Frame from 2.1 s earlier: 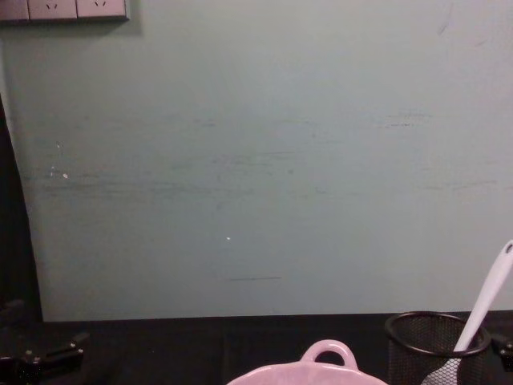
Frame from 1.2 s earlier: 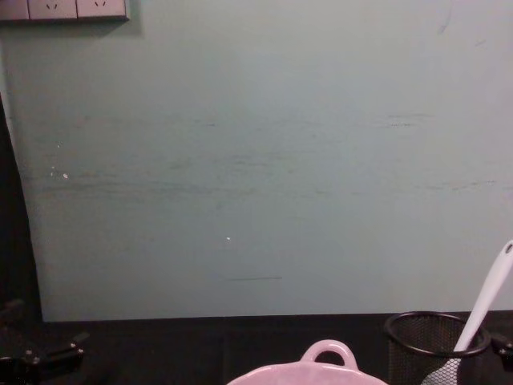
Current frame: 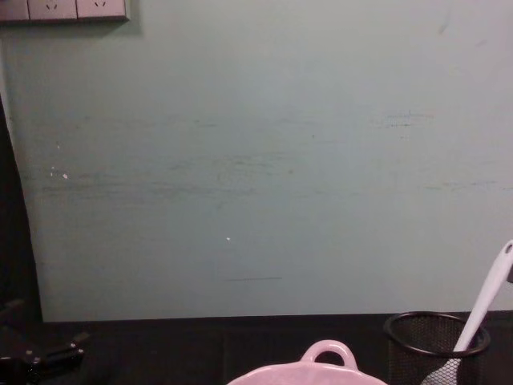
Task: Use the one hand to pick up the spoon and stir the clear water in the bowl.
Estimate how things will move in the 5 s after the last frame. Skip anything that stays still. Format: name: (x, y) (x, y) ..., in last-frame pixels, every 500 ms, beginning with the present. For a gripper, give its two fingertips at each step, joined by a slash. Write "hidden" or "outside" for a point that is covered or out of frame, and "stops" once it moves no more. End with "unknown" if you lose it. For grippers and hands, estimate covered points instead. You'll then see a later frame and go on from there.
white silicone spatula: (467, 340) (467, 340) (467, 340) (467, 340) (466, 338) (465, 334) (464, 299) (451, 229) (402, 184) (337, 191) (295, 257)
robot's right gripper: outside (482, 264)/outside (470, 261)/(510, 289) (472, 261)/(507, 286) (481, 268)/(499, 281) (491, 274)/(496, 277) (490, 233)/(496, 235) (461, 160)/(467, 159) (413, 95)/(420, 94) (331, 113)/(337, 112) (292, 188)/(298, 185)

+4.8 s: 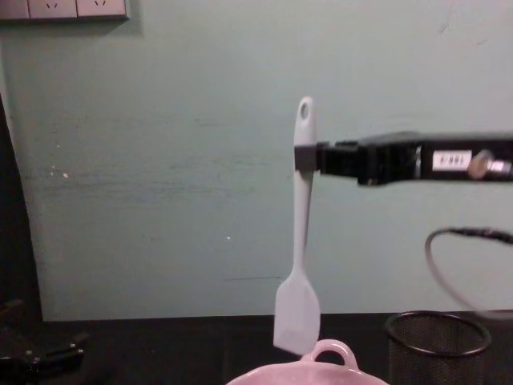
white silicone spatula: (300, 229) (287, 300) (289, 322) (290, 335) (292, 336) (293, 334) (294, 332) (246, 338) (296, 316) (349, 319) (299, 342)
robot's right gripper: (303, 155)/(308, 153) (285, 229)/(291, 224) (288, 252)/(294, 247) (288, 266)/(294, 261) (289, 265)/(295, 261) (291, 259)/(297, 254) (293, 256)/(299, 250) (244, 264)/(250, 259) (289, 247)/(294, 243) (351, 249)/(357, 245) (328, 278)/(334, 272)

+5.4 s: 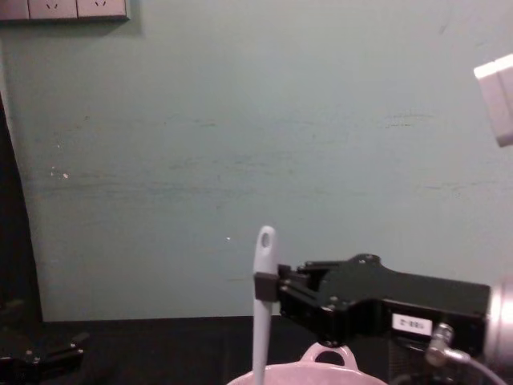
white silicone spatula: (260, 361) (297, 325) (338, 326) (299, 354) (263, 350) (300, 321) (306, 329) (272, 357) (264, 331) (325, 323) (307, 347)
robot's right gripper: (263, 284)/(270, 278) (290, 252)/(297, 248) (347, 254)/(353, 249) (307, 283)/(314, 277) (243, 273)/(251, 268) (287, 242)/(294, 238) (334, 247)/(341, 243) (263, 276)/(271, 271) (251, 254)/(258, 250) (316, 249)/(323, 245) (314, 267)/(321, 262)

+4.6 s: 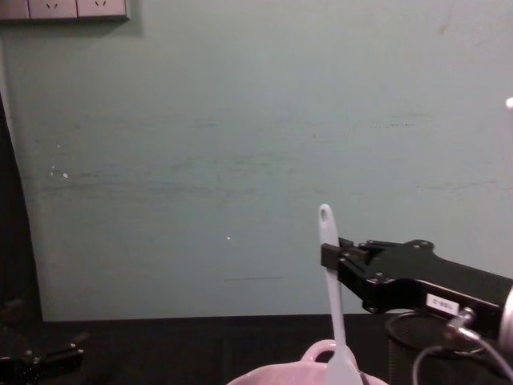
white silicone spatula: (337, 322) (299, 353) (244, 341) (307, 323) (340, 338) (313, 353) (271, 333) (300, 319) (343, 322) (314, 338) (267, 357)
robot's right gripper: (326, 251)/(332, 247) (295, 272)/(303, 267) (232, 262)/(239, 258) (292, 251)/(299, 247) (334, 258)/(341, 255) (298, 270)/(306, 266) (252, 253)/(260, 250) (281, 245)/(288, 242) (333, 243)/(340, 240) (326, 267)/(333, 263) (254, 282)/(262, 278)

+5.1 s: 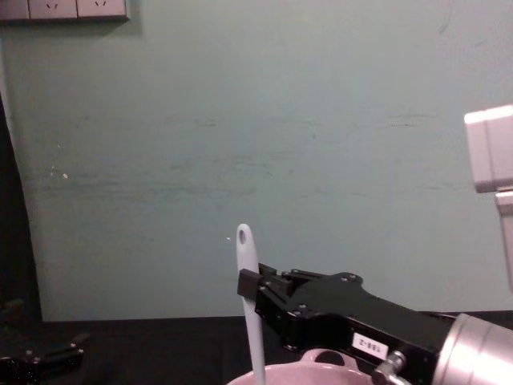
white silicone spatula: (257, 361) (280, 337) (335, 321) (337, 332) (313, 333) (289, 334) (317, 327) (353, 329) (366, 339) (376, 346) (382, 296)
robot's right gripper: (245, 280)/(253, 276) (259, 262)/(267, 258) (321, 247)/(328, 243) (325, 253)/(333, 249) (267, 281)/(275, 277) (242, 266)/(249, 262) (296, 253)/(304, 250) (336, 251)/(343, 247) (347, 256)/(355, 252) (371, 268)/(378, 263) (380, 222)/(387, 218)

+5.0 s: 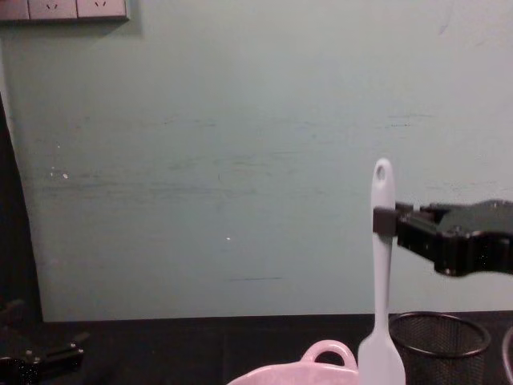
white silicone spatula: (382, 296) (382, 214) (450, 179) (468, 226) (455, 273) (455, 311) (456, 329) (459, 330) (463, 332) (467, 334) (470, 336)
robot's right gripper: (380, 222)/(387, 218) (387, 145)/(395, 142) (465, 108)/(472, 108) (491, 155)/(498, 157) (477, 205)/(484, 207) (475, 245)/(481, 247) (476, 260)/(483, 262) (471, 257)/(485, 262) (458, 253)/(493, 264) (451, 250)/(501, 266) (458, 268)/(511, 276)

